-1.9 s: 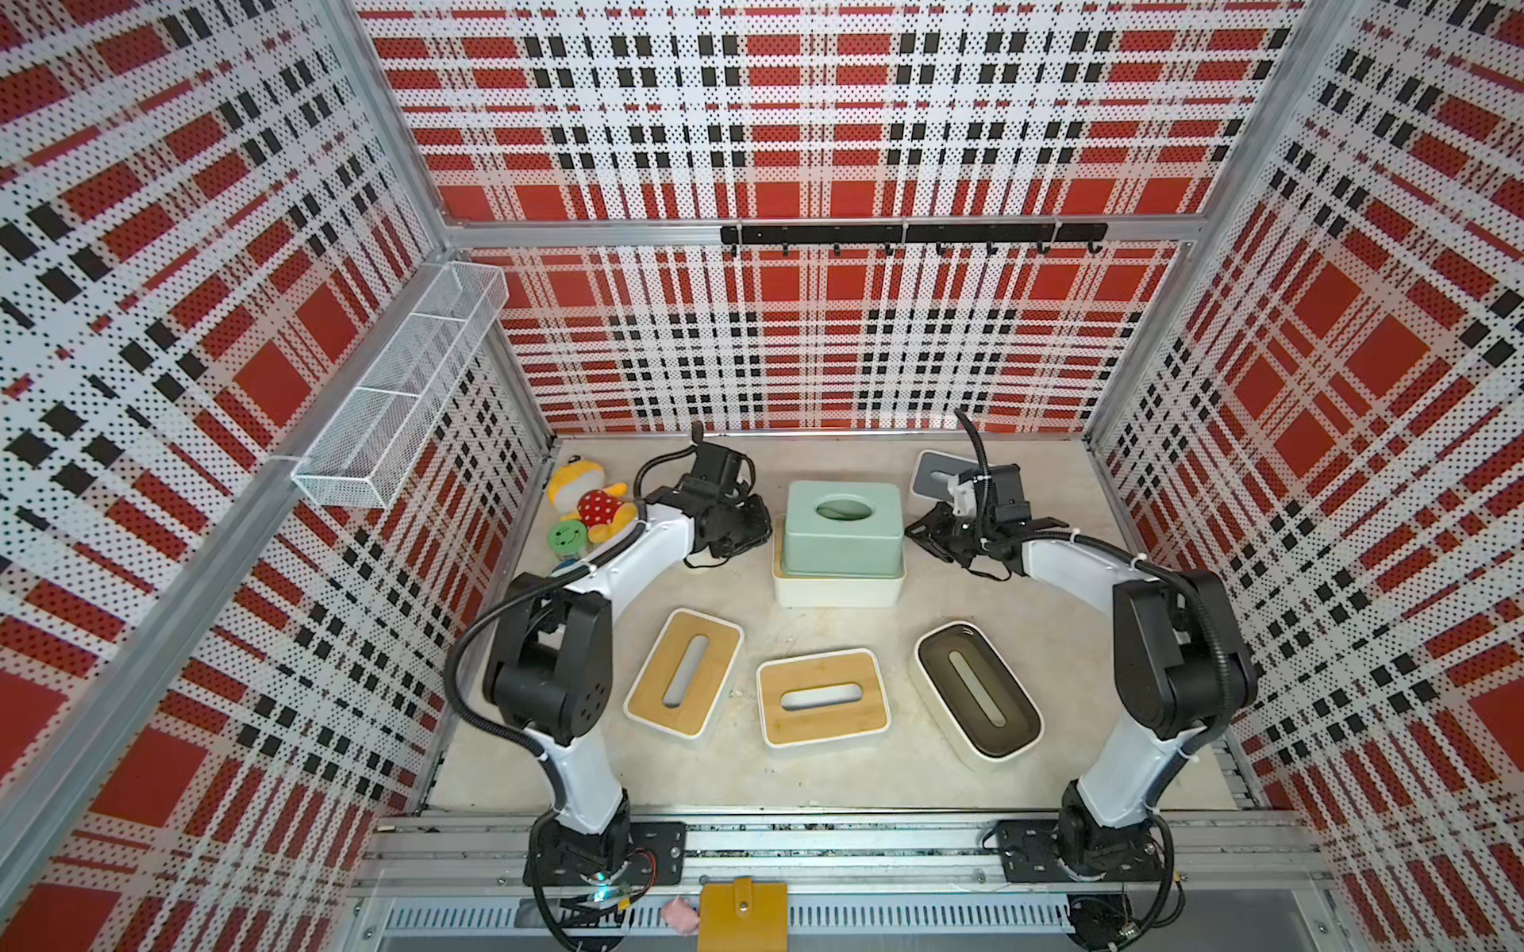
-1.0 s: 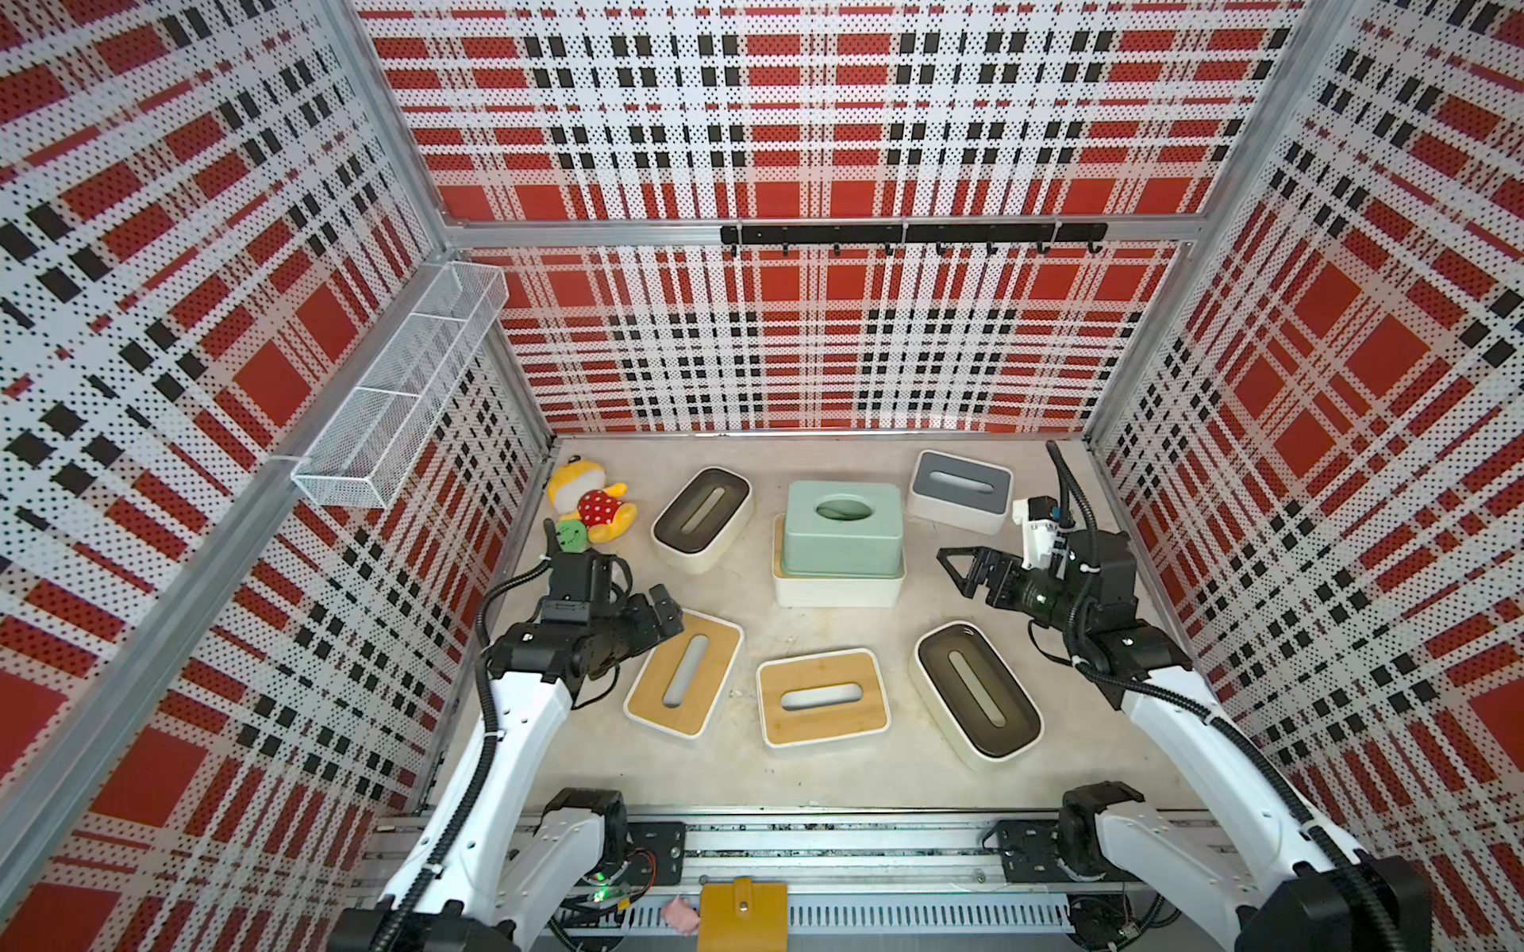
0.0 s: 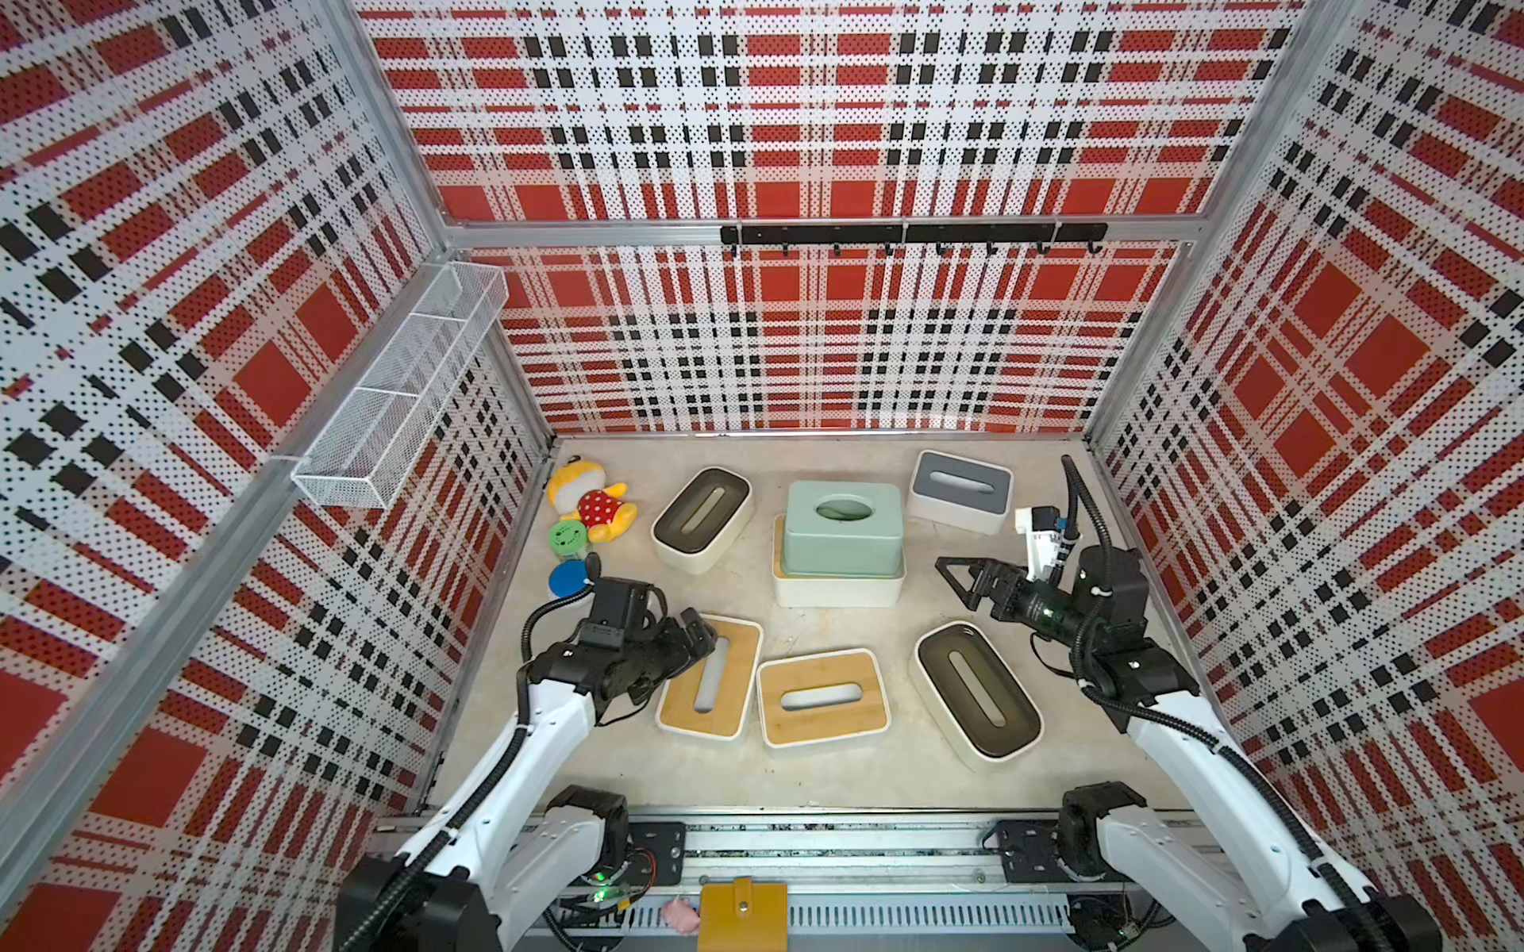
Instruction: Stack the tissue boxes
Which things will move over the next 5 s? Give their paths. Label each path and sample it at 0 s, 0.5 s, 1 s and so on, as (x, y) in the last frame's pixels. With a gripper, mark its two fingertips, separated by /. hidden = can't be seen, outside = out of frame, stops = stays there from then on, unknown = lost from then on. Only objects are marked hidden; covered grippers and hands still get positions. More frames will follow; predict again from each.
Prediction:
white tissue box with wooden lid: (710, 678) (710, 682) (702, 685) (700, 685) (705, 684) (710, 683) (712, 683) (712, 676) (714, 652) (727, 609) (800, 613)
robot's left gripper: (667, 671)/(716, 635) (668, 681)/(724, 659) (653, 682)/(712, 661) (632, 678)/(696, 655) (649, 685)/(710, 661) (661, 694)/(711, 675) (660, 697)/(707, 680) (670, 693)/(709, 681) (674, 685)/(706, 677) (678, 613)/(713, 611) (759, 592)/(786, 612)
robot's right gripper: (939, 562)/(970, 568) (957, 554)/(996, 567) (951, 566)/(987, 577) (945, 569)/(978, 581) (943, 574)/(975, 586) (936, 578)/(967, 589) (904, 606)/(935, 608) (894, 608)/(926, 609) (892, 600)/(924, 600) (894, 573)/(929, 570) (891, 561)/(926, 557)

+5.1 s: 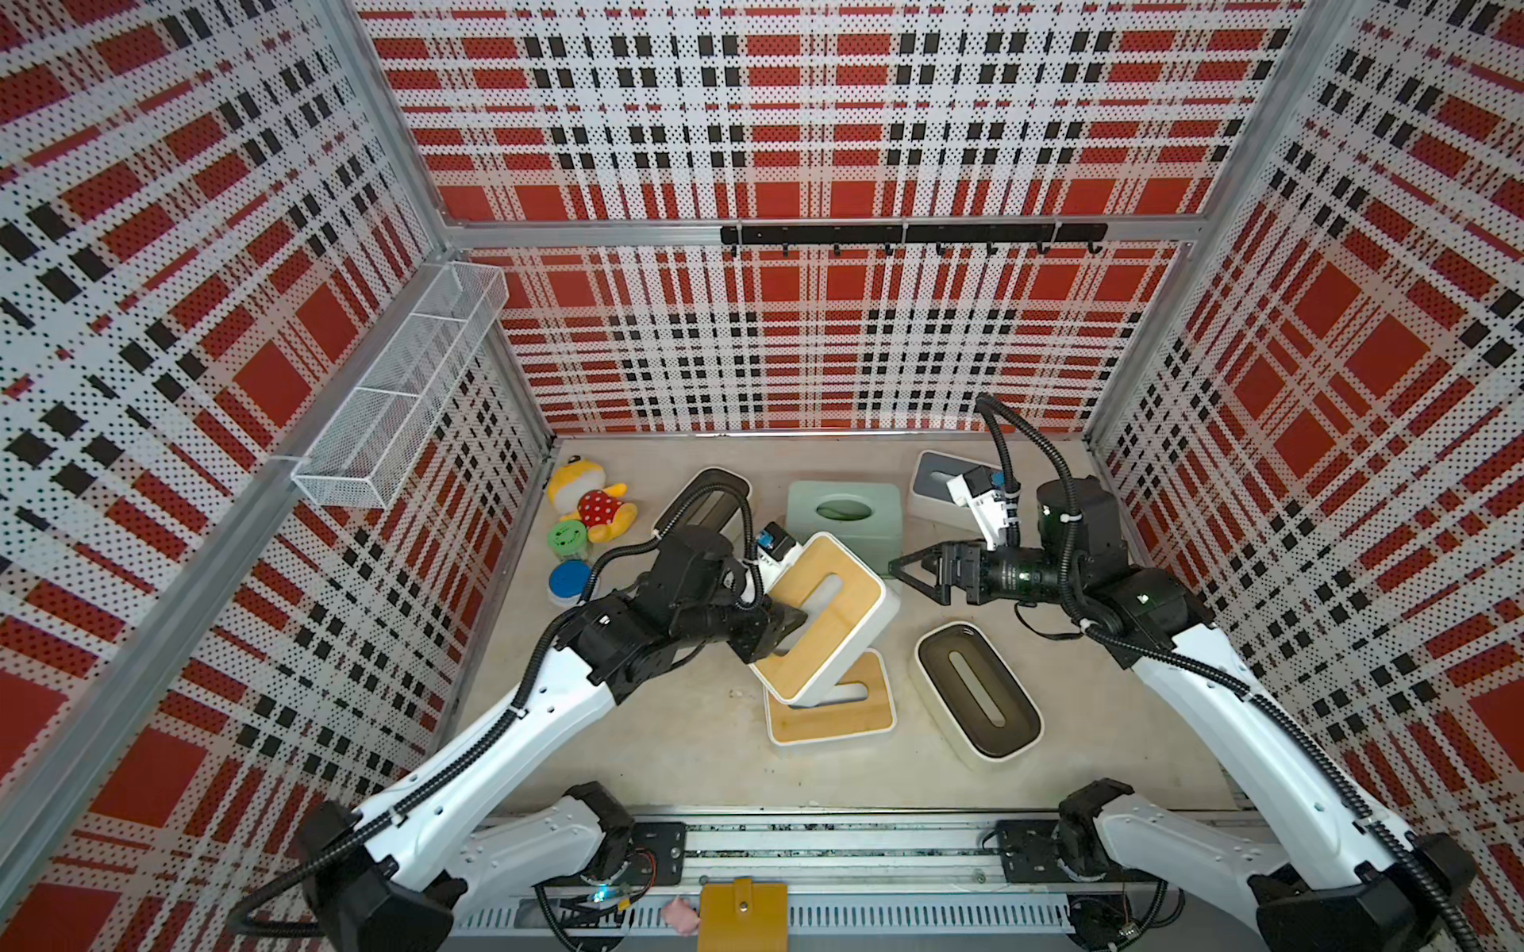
white tissue box with wooden lid: (824, 619) (850, 614) (848, 609) (846, 607) (841, 615) (834, 573) (861, 482) (872, 476) (859, 481) stops
robot's left gripper: (779, 593)/(803, 617) (813, 584)/(834, 612) (812, 578)/(833, 606) (808, 573)/(831, 602) (794, 556)/(831, 599) (721, 507)/(776, 550) (712, 563)/(760, 602) (724, 559)/(767, 589) (737, 566)/(776, 593) (744, 570)/(783, 599) (747, 572)/(785, 602)
robot's right gripper: (890, 568)/(921, 564) (881, 585)/(903, 584) (880, 584)/(898, 587) (879, 582)/(896, 586) (873, 591)/(890, 596) (874, 557)/(891, 565) (918, 444)/(929, 464) (915, 458)/(922, 484) (901, 462)/(906, 488) stops

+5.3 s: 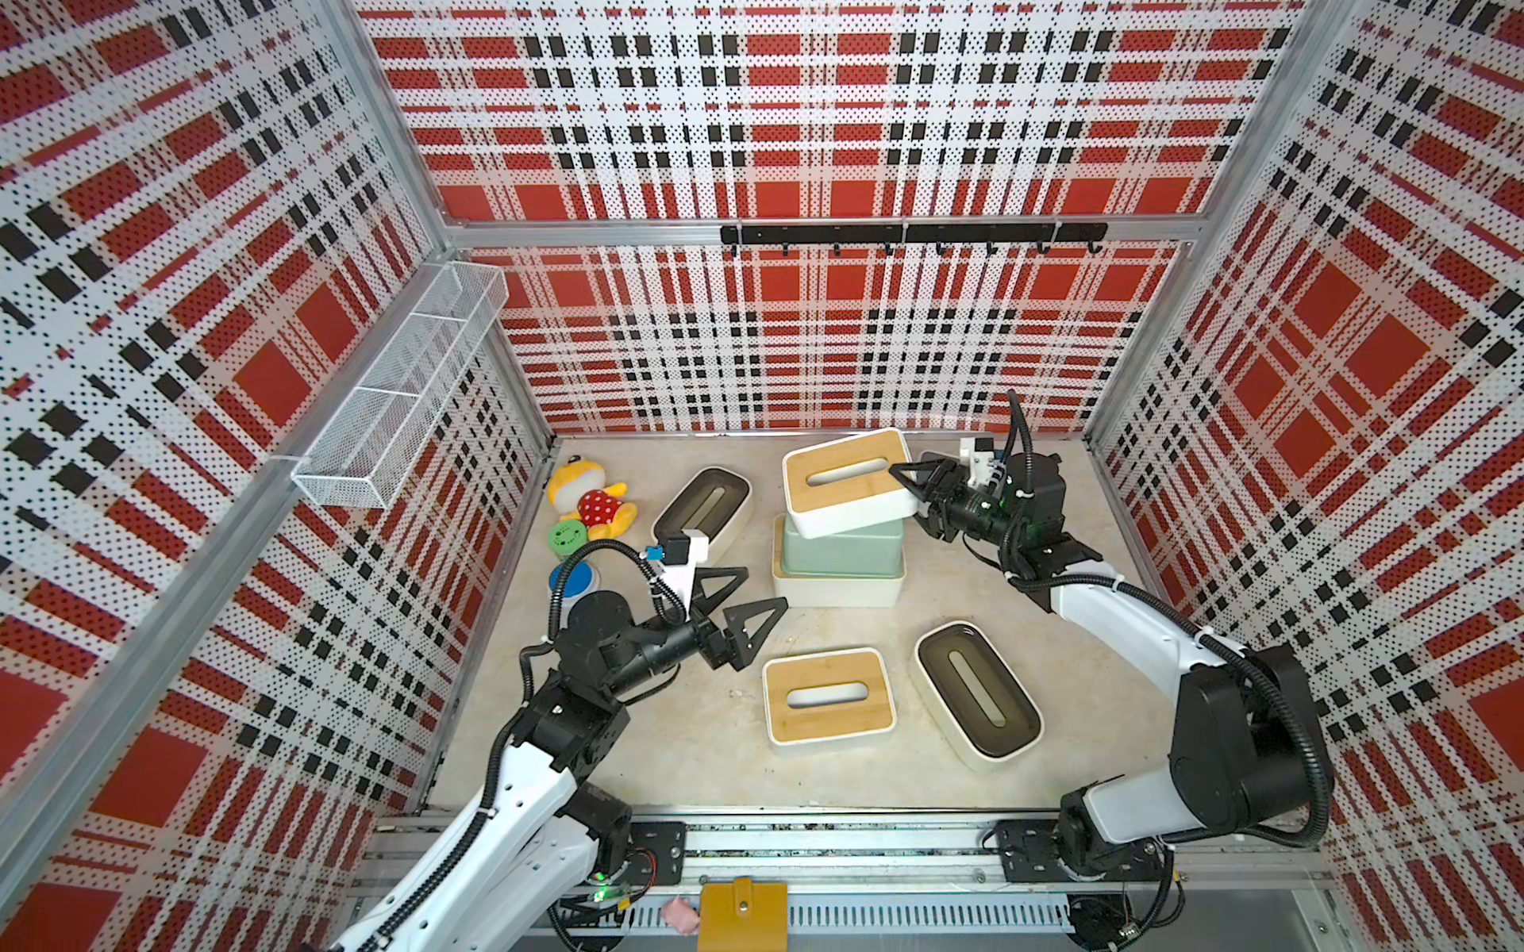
robot's left gripper: (748, 572)/(785, 603) (748, 572)/(785, 603) (749, 573)/(786, 604) (749, 573)/(786, 604) (749, 573)/(786, 604) (747, 572)/(785, 602) (711, 560)/(758, 579) (694, 516)/(746, 514) (757, 498)/(804, 491) (777, 504)/(825, 496) (786, 497)/(833, 489)
robot's right gripper: (891, 469)/(896, 494) (890, 467)/(897, 497) (889, 475)/(900, 507) (890, 476)/(905, 511) (891, 475)/(908, 512) (894, 476)/(912, 513) (910, 471)/(929, 509) (931, 451)/(949, 485) (910, 455)/(927, 489) (901, 453)/(918, 487) (899, 452)/(915, 487)

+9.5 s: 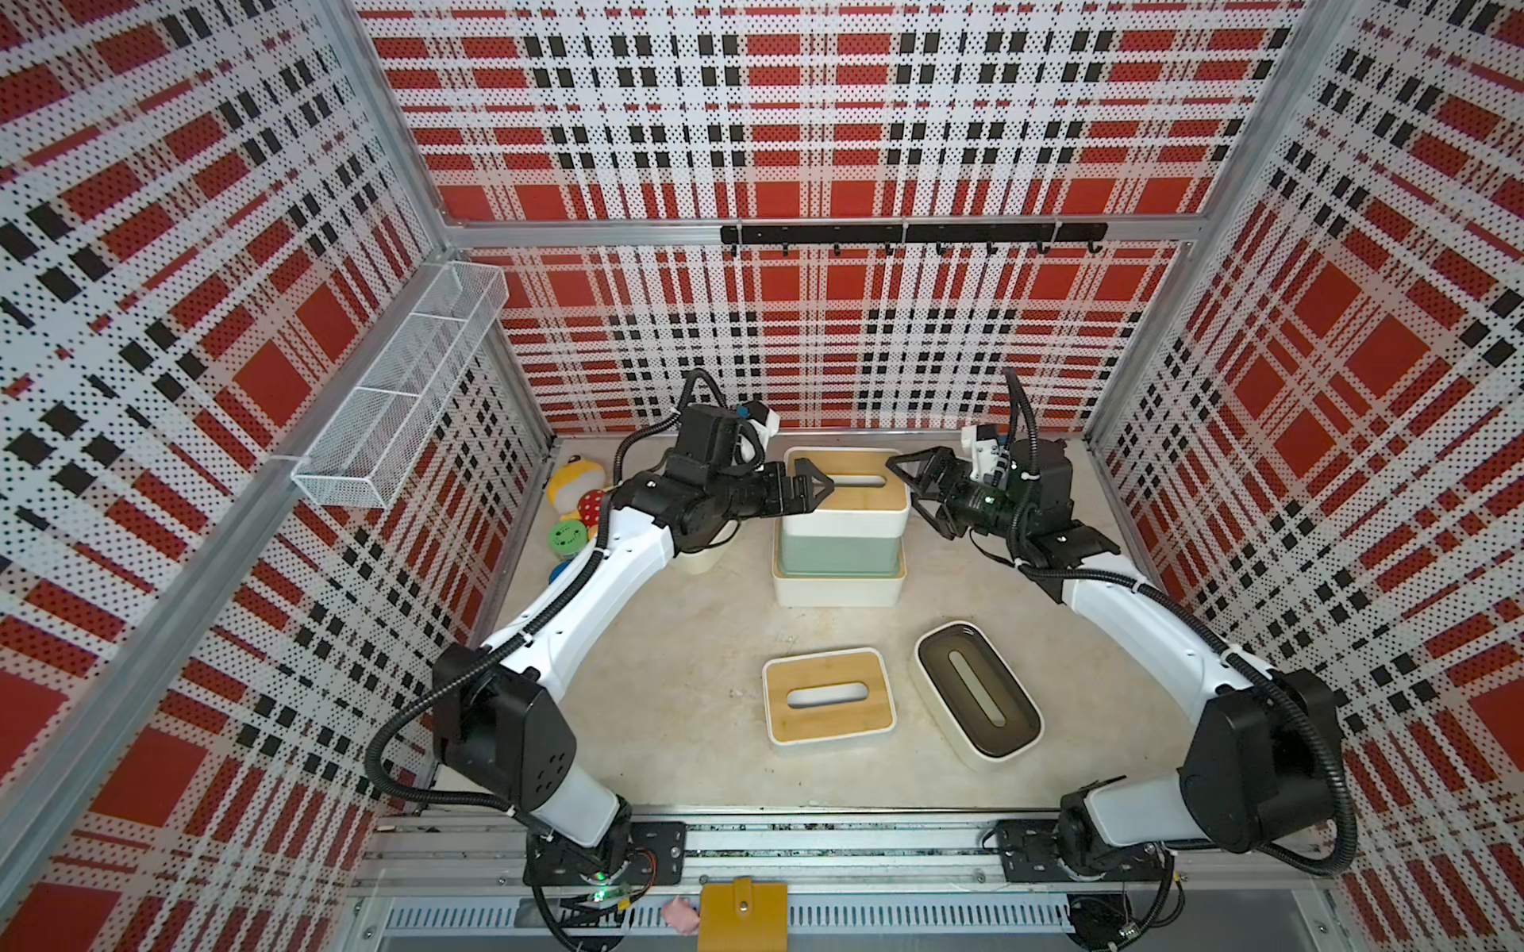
robot's left gripper: (785, 495)/(835, 487) (759, 488)/(806, 476) (730, 541)/(783, 552) (777, 612)/(812, 673) (785, 642)/(802, 692) (795, 662)/(807, 705) (799, 659)/(813, 698) stops
robot's right gripper: (887, 463)/(906, 497) (891, 455)/(911, 489) (924, 473)/(948, 501) (956, 545)/(989, 565) (955, 585)/(988, 600) (946, 598)/(974, 613) (942, 604)/(968, 620) stops

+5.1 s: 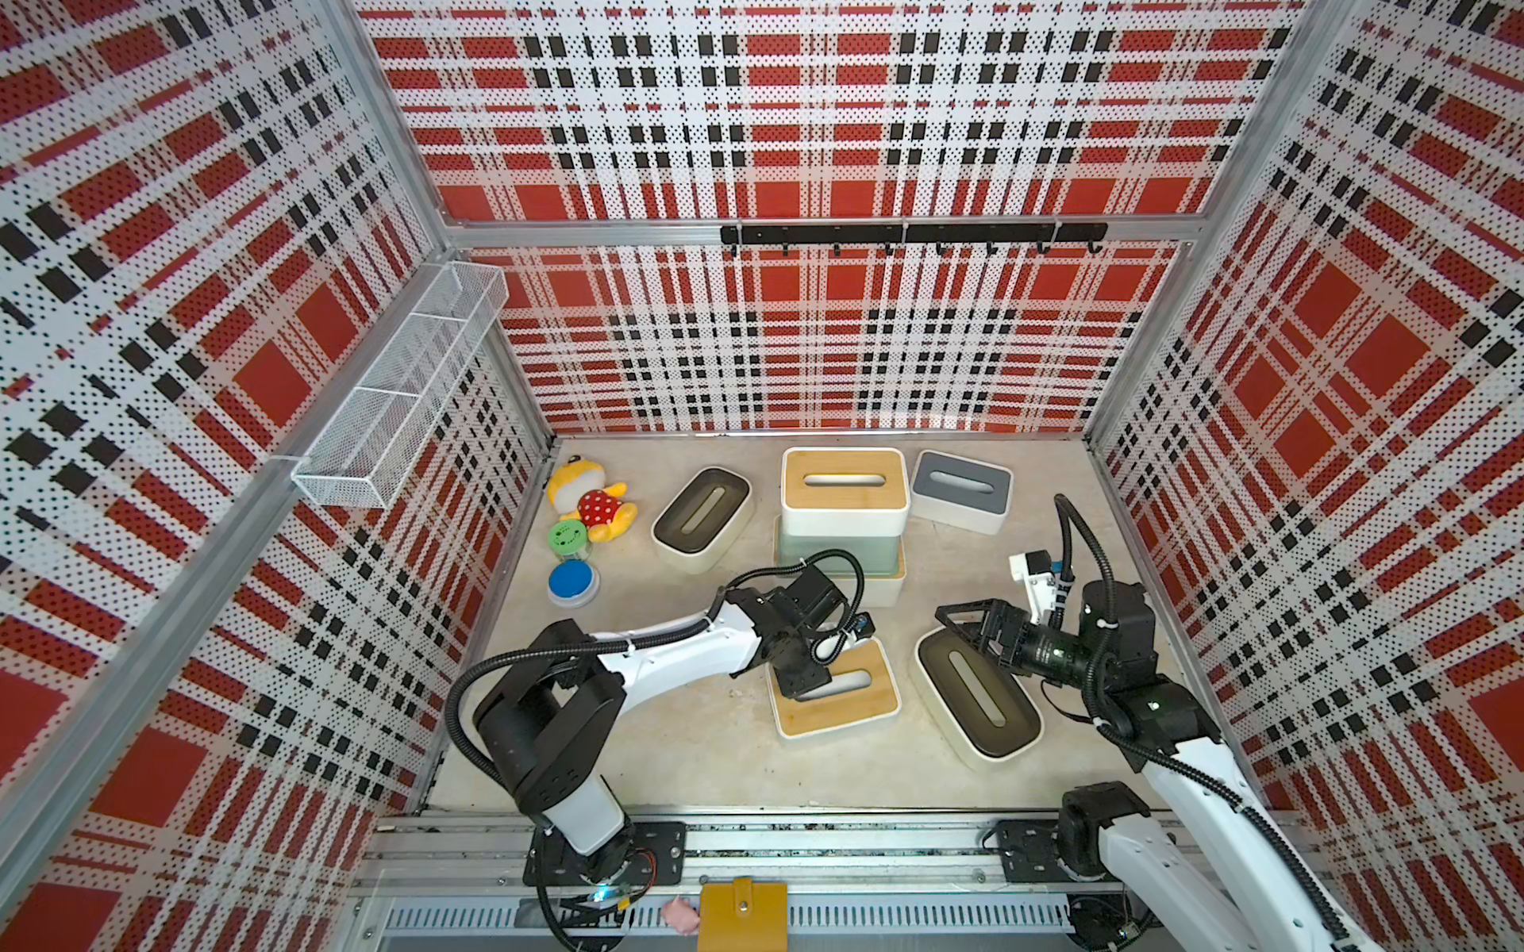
white tissue box with wooden lid: (833, 688) (838, 694) (840, 680) (842, 667) (843, 658) (843, 659) (843, 659) (841, 663) (839, 666) (841, 642) (843, 619)
robot's left gripper: (806, 653)/(818, 686) (807, 660)/(819, 692) (804, 652)/(817, 685) (802, 627)/(819, 659) (806, 627)/(823, 658) (809, 625)/(825, 657) (809, 624)/(825, 656) (807, 621)/(825, 657) (800, 610)/(823, 650) (772, 577)/(806, 620) (718, 554)/(777, 608)
robot's right gripper: (938, 611)/(962, 628) (938, 612)/(962, 628) (938, 612)/(962, 629) (916, 619)/(939, 633) (882, 633)/(903, 640) (879, 636)/(898, 643) (881, 637)/(897, 644) (878, 639)/(894, 646) (874, 642)/(891, 649) (875, 642)/(893, 649) (886, 575)/(900, 582)

